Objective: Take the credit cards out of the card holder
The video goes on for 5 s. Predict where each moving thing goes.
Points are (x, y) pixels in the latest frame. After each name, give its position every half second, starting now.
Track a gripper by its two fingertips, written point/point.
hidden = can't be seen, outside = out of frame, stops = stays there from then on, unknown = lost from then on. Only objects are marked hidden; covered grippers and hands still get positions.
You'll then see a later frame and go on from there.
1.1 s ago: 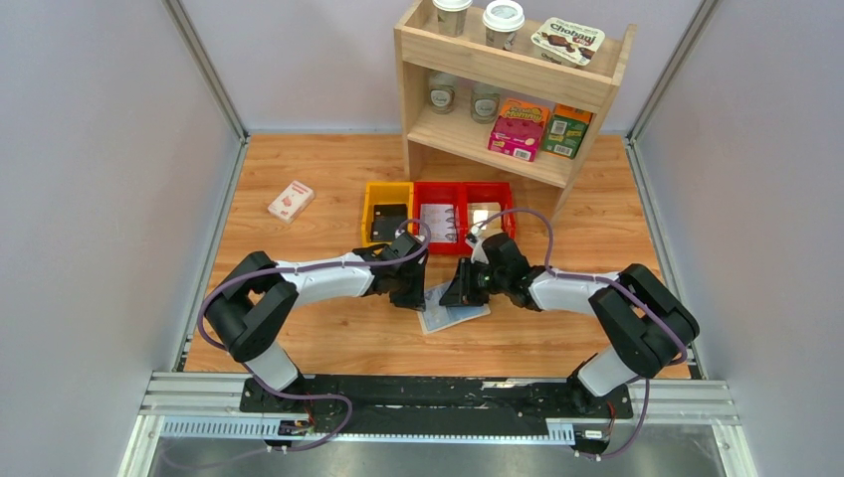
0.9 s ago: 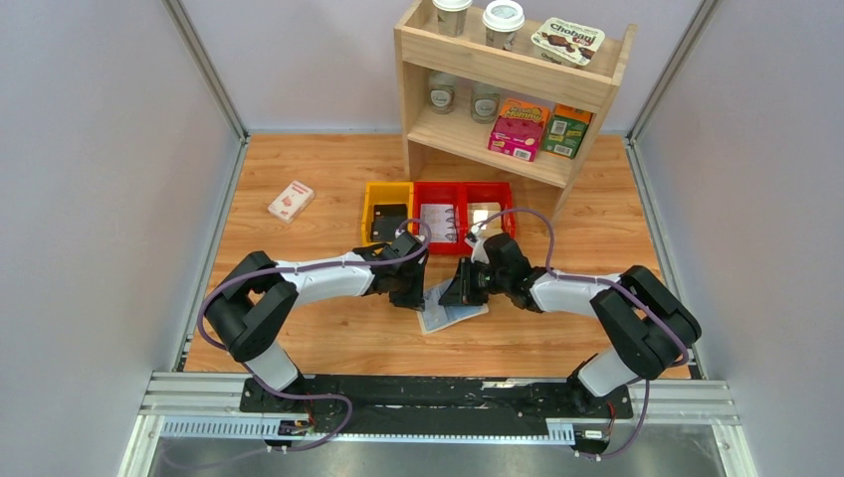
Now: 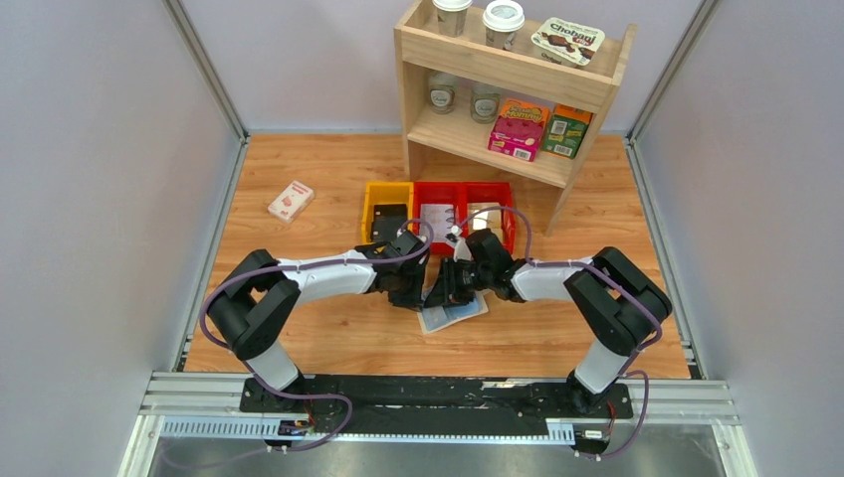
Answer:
white credit card: hidden hidden (452, 302) (465, 292) (477, 280) (468, 269) (460, 259) (451, 248) (447, 240) (443, 232) (439, 224)
robot's left gripper: (421, 309)/(421, 309) (423, 308)/(423, 308) (423, 308)/(423, 308) (423, 308)/(425, 308) (411, 280)/(429, 281) (429, 268)/(442, 263) (453, 261)/(456, 259) (443, 252)/(443, 252) (431, 229)/(431, 229) stops
robot's right gripper: (424, 304)/(428, 305) (434, 301)/(437, 301) (447, 297)/(448, 297) (464, 292)/(464, 292) (474, 276)/(474, 276) (465, 259)/(465, 259) (461, 254)/(461, 254) (466, 256)/(471, 258) (485, 257)/(510, 256) (514, 260)/(545, 256) (542, 256)/(578, 253)

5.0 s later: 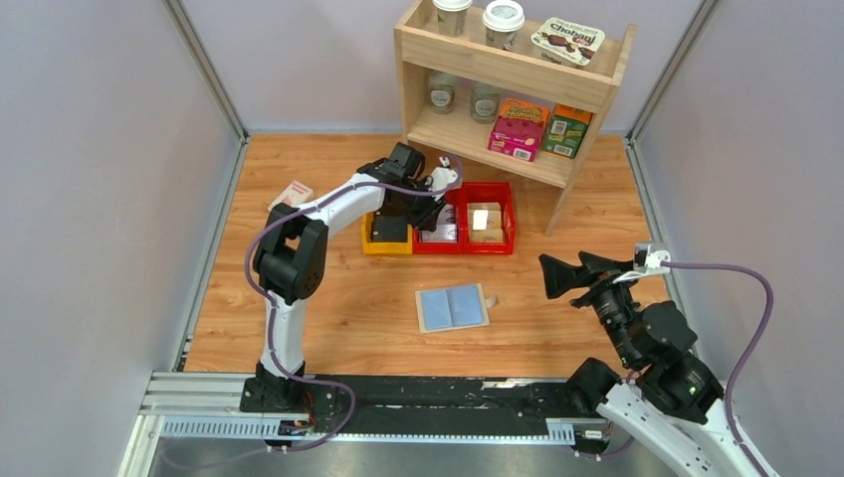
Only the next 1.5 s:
robot's left gripper: (430, 222)/(434, 229) (334, 158)/(364, 167) (209, 254)/(247, 241) (191, 278)/(227, 260)
robot's right gripper: (543, 256)/(579, 253) (596, 250)/(642, 257) (625, 250)/(675, 267) (634, 254)/(681, 275)

